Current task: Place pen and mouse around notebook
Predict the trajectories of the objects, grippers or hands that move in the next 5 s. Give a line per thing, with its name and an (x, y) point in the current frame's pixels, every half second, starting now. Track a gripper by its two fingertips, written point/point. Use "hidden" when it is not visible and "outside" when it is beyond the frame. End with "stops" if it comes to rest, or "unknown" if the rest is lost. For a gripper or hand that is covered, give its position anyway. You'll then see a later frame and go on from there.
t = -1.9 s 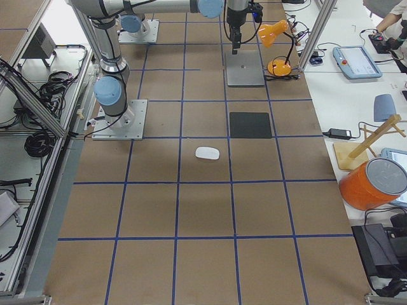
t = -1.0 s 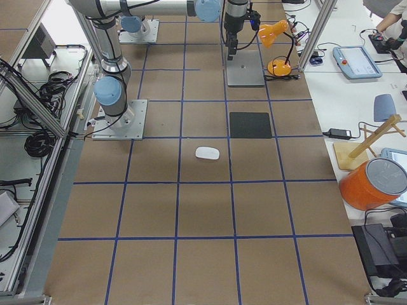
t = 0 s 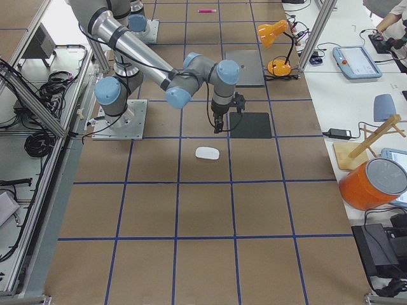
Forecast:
white computer mouse: (207, 153) (207, 153) (207, 153) (207, 153) (207, 153) (224, 141) (240, 128) (254, 118) (255, 121) stops
robot's left gripper: outside outside outside/(212, 2) (212, 0)/(212, 7) (212, 5)/(212, 11) (212, 8)/(212, 13) (211, 11)/(211, 13) (211, 9)/(211, 10) (212, 3)/(212, 4) (217, 6)/(218, 8) (219, 14)/(221, 15)
robot's right gripper: (216, 115)/(217, 130) (211, 137)/(212, 152) (209, 143)/(210, 159) (208, 145)/(210, 160) (208, 147)/(210, 160) (214, 147)/(215, 156) (245, 124)/(247, 134) (258, 114)/(260, 123) (257, 117)/(258, 126) (258, 108)/(261, 121) (242, 66)/(244, 79)

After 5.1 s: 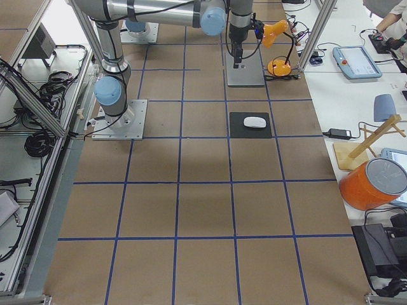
pink pen: hidden hidden (218, 44) (216, 53) (214, 61) (212, 65) (211, 67) stops
robot's left gripper: (220, 18)/(222, 19) (219, 31)/(221, 32) (218, 42)/(221, 43) (215, 53)/(218, 53) (214, 60)/(216, 60) (212, 62)/(215, 63) (211, 64)/(214, 65) (210, 64)/(215, 65) (211, 56)/(223, 59) (219, 40)/(231, 44) (222, 13)/(230, 19)
robot's right gripper: (233, 55)/(235, 67) (222, 36)/(223, 49) (221, 37)/(223, 49) (221, 38)/(224, 50) (223, 38)/(226, 50) stops

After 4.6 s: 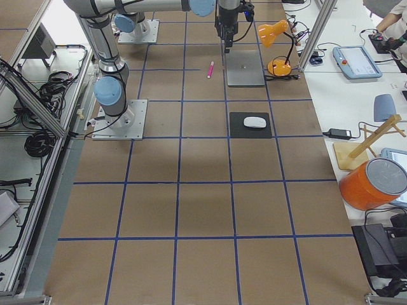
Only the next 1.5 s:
robot's left gripper: (220, 36)/(231, 41) (222, 9)/(229, 16) outside/(223, 2) outside

